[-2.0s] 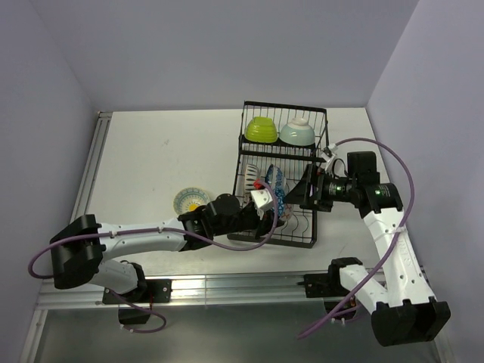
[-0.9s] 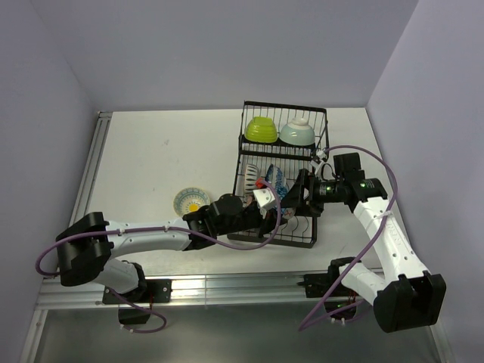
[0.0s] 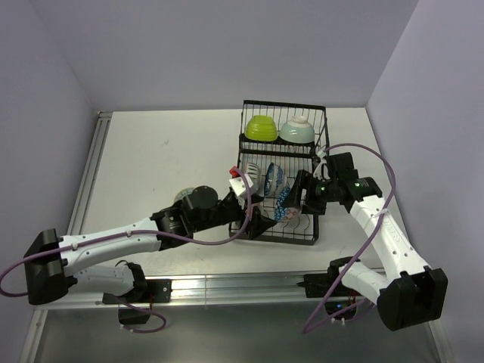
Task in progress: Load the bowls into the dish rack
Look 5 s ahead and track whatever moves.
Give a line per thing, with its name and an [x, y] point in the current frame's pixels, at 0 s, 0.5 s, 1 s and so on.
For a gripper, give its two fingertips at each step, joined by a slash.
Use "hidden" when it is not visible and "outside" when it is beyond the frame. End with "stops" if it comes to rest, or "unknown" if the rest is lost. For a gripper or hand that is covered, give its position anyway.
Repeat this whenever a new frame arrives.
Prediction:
blue and red patterned bowl: [287, 206] [288, 209] [287, 209] [285, 210] [284, 210] [283, 211] [280, 211] [278, 211] [273, 211] stops
robot's left gripper: [263, 199]/[276, 221] [253, 193]/[268, 214] [242, 188]/[259, 206] [232, 182]/[250, 198] [225, 183]/[243, 198] [220, 185]/[238, 200] [219, 185]/[237, 200] [211, 182]/[231, 198] [200, 182]/[221, 198] [198, 190]/[213, 213] [192, 205]/[201, 229]
robot's right gripper: [282, 205]/[298, 210] [284, 215]/[300, 220] [281, 209]/[299, 215] [278, 215]/[296, 220] [276, 213]/[294, 216] [275, 213]/[293, 215] [273, 215]/[292, 215] [269, 216]/[289, 216] [267, 215]/[291, 214] [269, 213]/[293, 209] [275, 203]/[298, 190]

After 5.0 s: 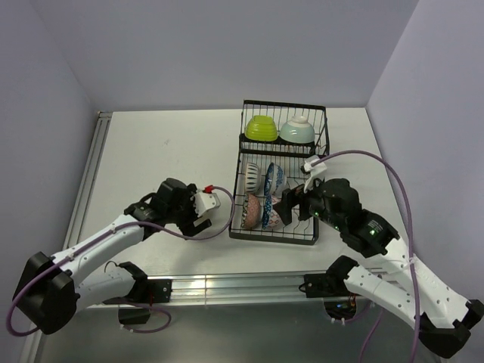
yellow bowl with teal patterned interior: [192, 203] [194, 203] [195, 203] [243, 195] [281, 202] [288, 198] [297, 204] [299, 206] [305, 205] [309, 206] [311, 212]
robot's left gripper: [192, 205]/[202, 228] [194, 217]/[196, 230] [202, 218]/[202, 219] [250, 216]/[250, 216] [289, 218]/[289, 219] [295, 218]/[295, 218] [304, 225]/[304, 225] [304, 222]/[305, 227] [303, 213]/[308, 234] [285, 198]/[296, 228] [270, 189]/[285, 213]
robot's right gripper: [274, 205]/[297, 192] [280, 204]/[303, 190] [285, 208]/[306, 200] [289, 201]/[308, 203] [293, 204]/[309, 211] [292, 206]/[307, 214] [294, 202]/[307, 211] [295, 203]/[306, 211] [304, 202]/[317, 209] [306, 202]/[321, 208] [300, 210]/[317, 215]

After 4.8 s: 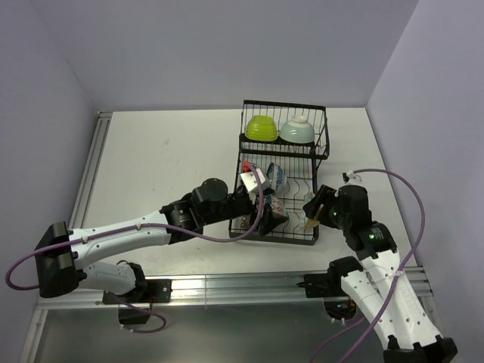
yellow bowl with teal patterned interior: [312, 210] [309, 215] [309, 216] [308, 216] [308, 214] [308, 213] [305, 213] [302, 213] stops
robot's left gripper: [274, 192]/[288, 217] [266, 184]/[282, 206] [264, 183]/[280, 205] [262, 188]/[276, 209] [262, 189]/[276, 210] [259, 192]/[273, 212] stops
robot's right gripper: [304, 206]/[321, 213] [301, 211]/[318, 216] [299, 213]/[317, 218] [298, 211]/[316, 215] [298, 212]/[316, 216] [299, 209]/[318, 212] [298, 211]/[317, 213] [289, 209]/[308, 209] [290, 209]/[308, 209] [290, 212]/[309, 212] [290, 212]/[308, 213]

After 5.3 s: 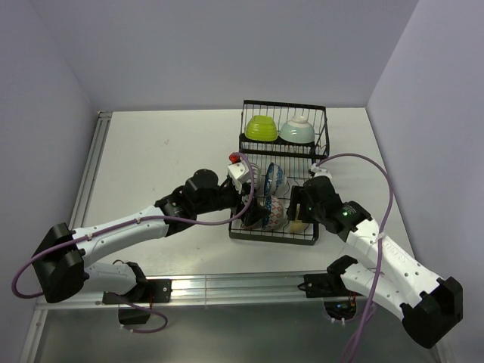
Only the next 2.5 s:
robot's left gripper: [256, 191]/[270, 211] [251, 192]/[265, 212] [235, 189]/[252, 205] [208, 161]/[229, 166] [169, 107]/[191, 104] [142, 132]/[165, 129]
robot's right gripper: [288, 212]/[308, 213] [285, 211]/[309, 214] [286, 210]/[309, 212] [295, 183]/[319, 175] [318, 119]/[345, 118] [346, 142]/[372, 144]

